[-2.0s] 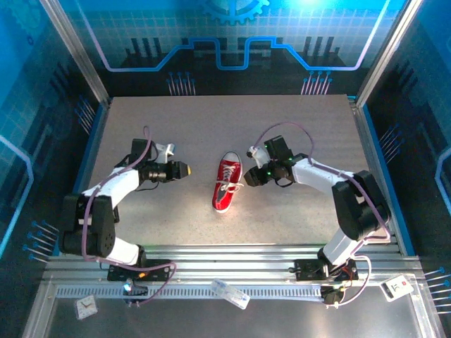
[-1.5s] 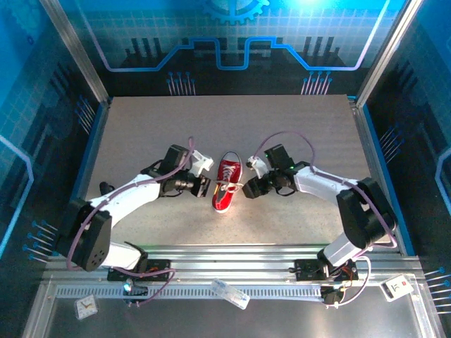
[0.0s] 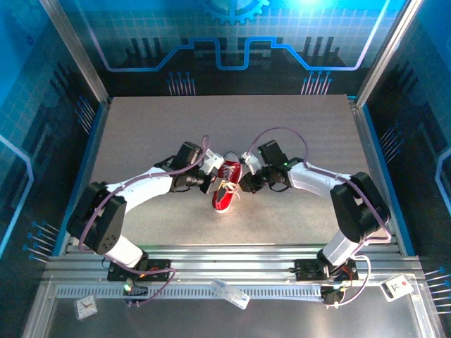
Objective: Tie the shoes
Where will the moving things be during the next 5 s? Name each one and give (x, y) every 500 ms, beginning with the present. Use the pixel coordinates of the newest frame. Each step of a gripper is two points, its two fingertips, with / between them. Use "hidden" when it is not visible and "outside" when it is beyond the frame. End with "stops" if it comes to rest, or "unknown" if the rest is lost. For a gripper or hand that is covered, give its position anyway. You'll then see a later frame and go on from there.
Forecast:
robot's left gripper: (221, 183)/(221, 183) (221, 184)/(221, 184) (219, 182)/(219, 182) (215, 179)/(215, 179) (213, 181)/(213, 181) (209, 180)/(215, 182) (227, 173)/(233, 179) (229, 177)/(233, 183) (228, 178)/(229, 180) (226, 181)/(228, 183) (225, 178)/(231, 184)
robot's right gripper: (240, 186)/(242, 184) (235, 192)/(242, 188) (237, 185)/(237, 185) (242, 184)/(242, 184) (248, 182)/(248, 182) (246, 183)/(246, 183) (244, 181)/(244, 181) (245, 180)/(245, 180) (247, 177)/(247, 177) (253, 176)/(253, 176) (245, 182)/(245, 182)

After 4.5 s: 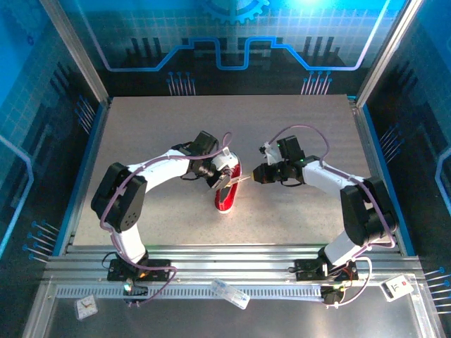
white shoelace: (234, 180) (231, 180) (230, 182) (230, 183) (229, 183) (228, 183) stops
robot's left gripper: (226, 181)/(228, 183) (225, 178)/(231, 185) (211, 170)/(220, 175) (206, 175)/(214, 176) (204, 177)/(212, 176) (206, 178)/(213, 177) (206, 178)/(213, 176) (205, 175)/(212, 173) (208, 174)/(214, 172) (208, 175)/(214, 172) (209, 178)/(215, 175)
robot's right gripper: (253, 177)/(253, 177) (245, 182)/(245, 182) (238, 195)/(242, 190) (253, 182)/(260, 179) (239, 187)/(246, 182) (234, 191)/(241, 185) (234, 193)/(237, 190) (238, 193)/(238, 193) (232, 196)/(236, 191) (232, 192)/(232, 191) (235, 193)/(235, 193)

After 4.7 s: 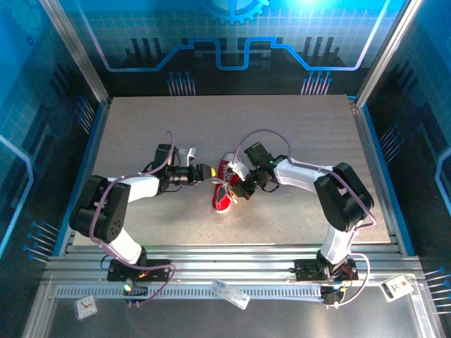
robot's left gripper: (209, 176)/(215, 173) (207, 178)/(214, 173) (213, 184)/(219, 176) (216, 182)/(218, 179) (215, 177)/(215, 177) (214, 176)/(214, 176) (211, 173)/(211, 173) (207, 171)/(207, 171) (204, 167)/(204, 167) (205, 162)/(205, 162) (203, 160)/(210, 157)
robot's right gripper: (234, 192)/(234, 192) (235, 194)/(235, 194) (237, 194)/(237, 194) (236, 194)/(237, 193) (237, 193)/(241, 189) (234, 195)/(237, 190) (237, 193)/(238, 193) (239, 191)/(239, 191) (244, 190)/(244, 190) (247, 184)/(247, 184) (241, 181)/(248, 176)

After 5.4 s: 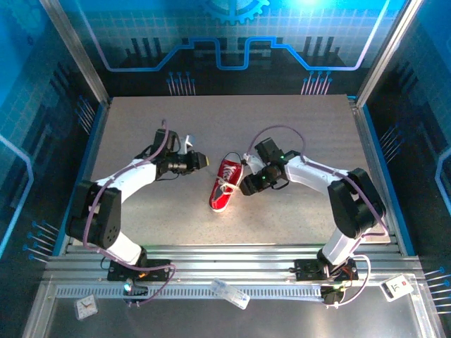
robot's left gripper: (205, 165)/(208, 163) (215, 179)/(219, 177) (220, 181)/(224, 179) (219, 180)/(219, 180) (214, 177)/(214, 177) (214, 176)/(214, 176) (215, 175)/(215, 175) (216, 175)/(216, 175) (217, 177)/(217, 177) stops
robot's right gripper: (243, 191)/(251, 187) (233, 197)/(241, 193) (228, 196)/(235, 192) (235, 191)/(235, 191) (242, 189)/(242, 189) (235, 192)/(239, 189) (229, 189)/(234, 186) (227, 189)/(230, 187) (233, 187)/(233, 187) (236, 189)/(236, 189) (241, 188)/(241, 188)

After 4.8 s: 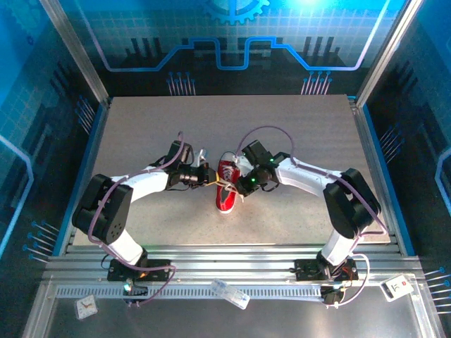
robot's left gripper: (218, 179)/(218, 179) (219, 180)/(219, 180) (218, 179)/(218, 179) (211, 177)/(211, 177) (210, 180)/(210, 180) (206, 185)/(206, 185) (205, 187)/(205, 187) (198, 172)/(205, 170) (223, 164)/(231, 167) (226, 167)/(233, 171) (226, 170)/(234, 174)
robot's right gripper: (239, 189)/(239, 189) (242, 189)/(242, 189) (245, 177)/(246, 177) (246, 175)/(246, 175) (250, 176)/(250, 176) (251, 178)/(251, 178) (251, 177)/(251, 177) (244, 166)/(253, 162) (250, 188)/(259, 185) (248, 177)/(257, 174) (243, 173)/(247, 172)

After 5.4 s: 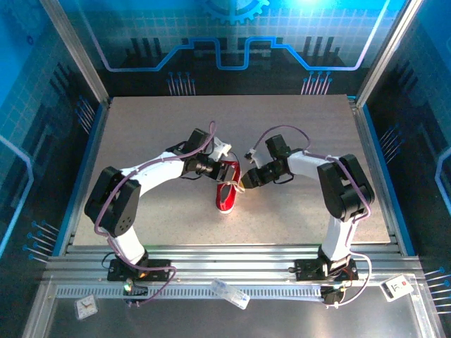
robot's right gripper: (241, 185)/(245, 183) (236, 187)/(242, 183) (235, 186)/(240, 183) (238, 184)/(243, 181) (236, 182)/(241, 178) (234, 189)/(239, 184) (240, 194)/(246, 190) (239, 196)/(246, 192) (237, 196)/(243, 193) (237, 187)/(242, 183) (236, 183)/(236, 183)

